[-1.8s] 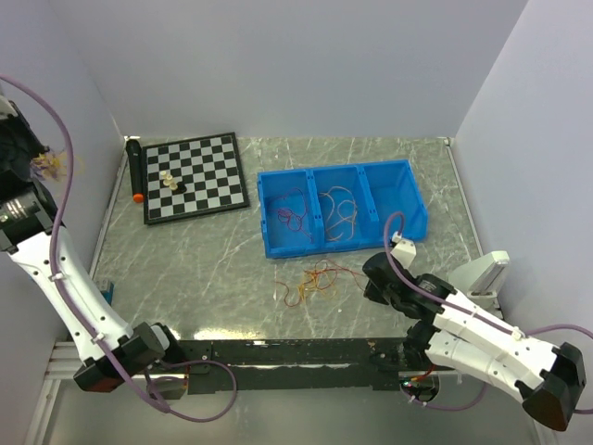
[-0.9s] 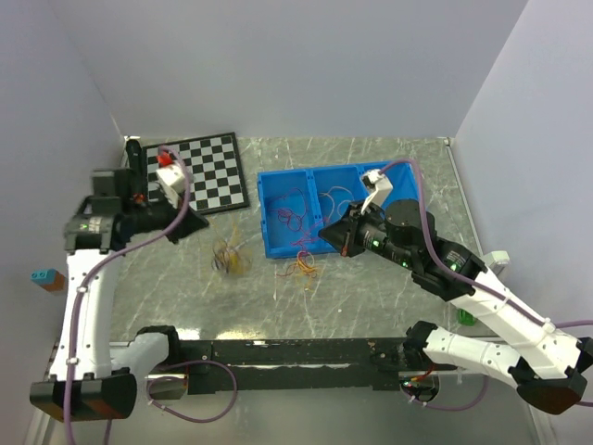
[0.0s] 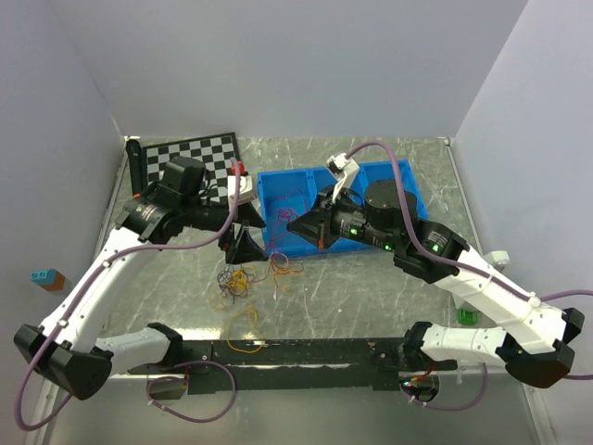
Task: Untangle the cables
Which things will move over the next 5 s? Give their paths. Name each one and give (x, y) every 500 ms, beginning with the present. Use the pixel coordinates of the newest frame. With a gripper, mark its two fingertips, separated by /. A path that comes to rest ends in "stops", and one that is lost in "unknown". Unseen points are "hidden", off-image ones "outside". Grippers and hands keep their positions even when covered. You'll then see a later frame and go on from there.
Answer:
red cable: (281, 253) (272, 260) (271, 241) (270, 237) (268, 236) (268, 233) (269, 197) (246, 138) (274, 139) (286, 150) (287, 168)
orange cable: (282, 270) (273, 277) (276, 264) (274, 261) (271, 259) (274, 260) (296, 256) (325, 271) (339, 237) (342, 223) (342, 217)
robot's left gripper: (266, 227)/(269, 257) (278, 230)/(279, 248) (278, 224)/(278, 224) (276, 219)/(276, 219) (274, 222)/(274, 222) (272, 218)/(272, 218) (241, 135)/(241, 135) (228, 75)/(228, 75) (257, 84)/(257, 84) (275, 98)/(275, 98) (282, 111)/(282, 111)
robot's right gripper: (288, 225)/(288, 225) (279, 225)/(279, 225) (292, 242)/(308, 232) (291, 263)/(305, 250) (280, 264)/(291, 248) (282, 254)/(282, 254) (322, 282)/(322, 282) (336, 288)/(336, 288) (340, 232)/(340, 232) (353, 207)/(353, 207) (349, 198)/(349, 198)

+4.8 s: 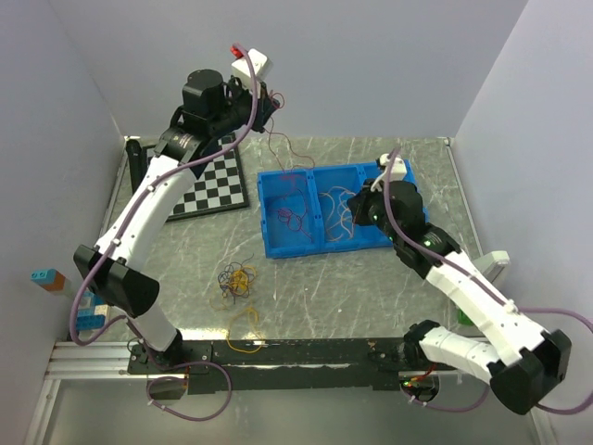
red cable: (288, 153) (287, 181) (288, 198) (288, 206) stops
dark purple cable: (231, 279) (231, 279) (231, 279) (231, 279) (231, 279) (231, 279) (231, 279) (230, 274) (222, 247) (193, 219) (205, 244)
dark purple cable: (238, 281) (238, 281) (238, 281) (238, 281) (238, 281) (238, 281) (238, 281) (238, 279) (239, 266) (273, 272) (274, 273)
yellow cable: (241, 304) (241, 304) (241, 304) (241, 304) (241, 304) (241, 304) (241, 304) (242, 302) (247, 289) (274, 289) (274, 289)
robot's left gripper: (280, 104)/(280, 104) (283, 142)/(283, 142) (282, 149)/(299, 161) (229, 173)/(250, 190) (208, 233)/(223, 250) (218, 253)/(227, 269) (229, 264)/(234, 275) (234, 266)/(234, 266) (221, 228)/(221, 228) (192, 160)/(192, 160) (198, 155)/(198, 155)
robot's right gripper: (350, 200)/(350, 200) (347, 194)/(347, 194) (336, 191)/(343, 191) (299, 217)/(317, 213) (250, 287)/(264, 277) (239, 288)/(249, 281) (243, 283)/(243, 283) (251, 283)/(251, 283) (285, 284)/(285, 284) (320, 310)/(320, 310) (302, 306)/(318, 297)

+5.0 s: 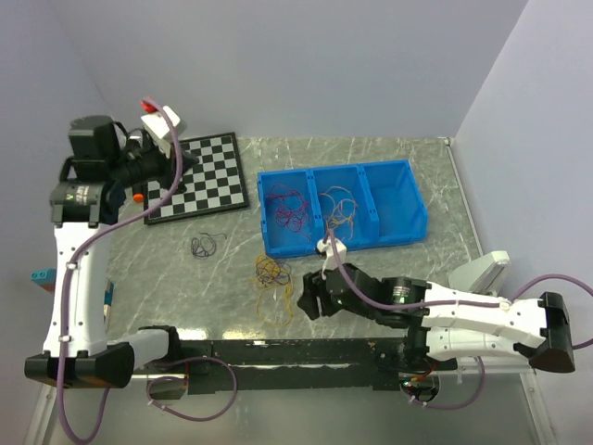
dark purple cable: (206, 245) (206, 245) (206, 245) (204, 247) (221, 249) (266, 197) (338, 180) (383, 210) (385, 211) hidden hidden
robot's left gripper: (199, 160)/(199, 160) (138, 163)/(165, 168) (131, 174)/(159, 179) (134, 178)/(161, 183) (141, 188)/(166, 193) (150, 195)/(174, 201) (214, 216)/(232, 231) (244, 234)/(258, 252) (248, 239)/(262, 258) (247, 241)/(259, 259) (220, 232)/(235, 249)
robot's right gripper: (299, 302)/(316, 293) (221, 258)/(242, 244) (196, 244)/(217, 230) (205, 247)/(212, 241) (228, 244)/(228, 244) (255, 206)/(255, 206) (350, 154)/(350, 154) (392, 182)/(392, 182) (394, 185)/(394, 185) (328, 211)/(349, 210) (282, 270)/(298, 262)

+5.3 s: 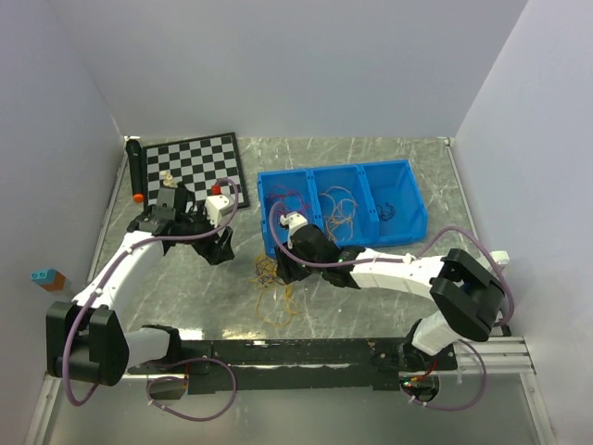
dark purple cable: (274, 273) (274, 273) (274, 273) (274, 273) (274, 273) (278, 267) (288, 246) (340, 208) (427, 161) (464, 142) (447, 136)
yellow cable: (274, 289) (274, 289) (274, 289) (274, 289) (274, 289) (274, 283) (273, 263) (268, 259) (265, 263) (253, 287) (247, 295)
robot's left gripper: (220, 239)/(234, 256) (232, 253)/(243, 273) (245, 267)/(251, 286) (253, 274)/(255, 283) (253, 274)/(255, 280) (250, 276)/(250, 276) (227, 263)/(227, 263) (206, 273)/(206, 273) (195, 282)/(195, 282) (189, 278)/(189, 278) (204, 249)/(204, 249)
robot's right gripper: (278, 272)/(291, 265) (280, 268)/(285, 265) (285, 264)/(285, 264) (285, 267)/(296, 262) (283, 270)/(288, 268) (292, 260)/(292, 260) (323, 230)/(323, 230) (410, 170)/(410, 170) (489, 129)/(489, 129) (569, 108)/(569, 108) (461, 106)/(461, 106)

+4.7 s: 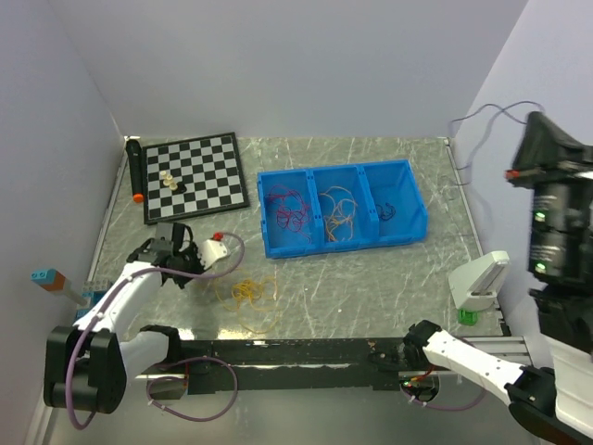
dark purple cable: (479, 134) (423, 138) (396, 150) (391, 167) hidden (386, 202) stops
yellow cable: (247, 297) (247, 294) (246, 293) (247, 290) (247, 281) (237, 263) (234, 265) (234, 272) (222, 265) (228, 264) (219, 264)
robot's left gripper: (194, 275)/(194, 275) (208, 250)/(208, 250) (211, 252)/(211, 252) (213, 248)/(213, 248) (215, 219)/(215, 219) (211, 204)/(211, 204) (206, 205)/(206, 205) (204, 206)/(204, 206) (191, 198)/(191, 198) stops
robot's right gripper: (526, 105)/(526, 105) (441, 102)/(441, 102) (420, 121)/(420, 121) (412, 136)/(415, 137) (340, 193)/(364, 192) (265, 263)/(283, 249) (238, 262)/(250, 251) (235, 275)/(237, 274) (255, 298)/(255, 298) (247, 294)/(255, 285) (226, 301)/(233, 289)

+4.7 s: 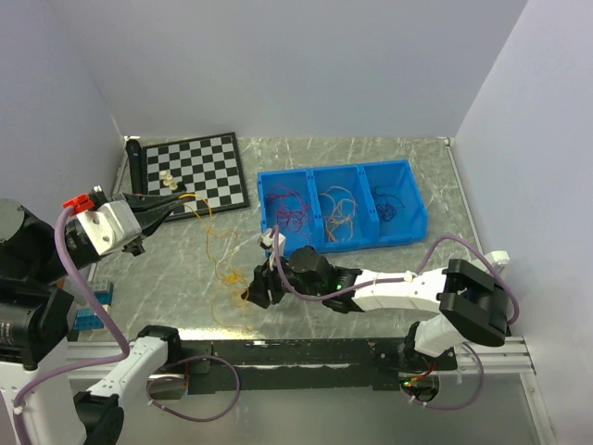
yellow cable: (225, 266) (212, 262) (214, 248) (217, 227) (160, 197) (160, 183) (165, 195) (177, 191) (194, 186) (194, 196) (188, 205)
robot's left gripper: (189, 194)/(189, 194) (189, 194)/(189, 194) (183, 192)/(183, 192) (158, 155)/(158, 155) outside outside outside outside (93, 30)/(93, 30) (102, 54)/(102, 54) (99, 68)/(99, 68)
robot's right gripper: (241, 295)/(249, 285) (215, 299)/(222, 287) (212, 293)/(219, 284) (252, 278)/(252, 278) (296, 292)/(296, 292) (318, 298)/(318, 298) (342, 310)/(342, 310) (333, 300)/(333, 300) (308, 287)/(325, 280) (250, 245)/(268, 226) (226, 264)/(235, 237)

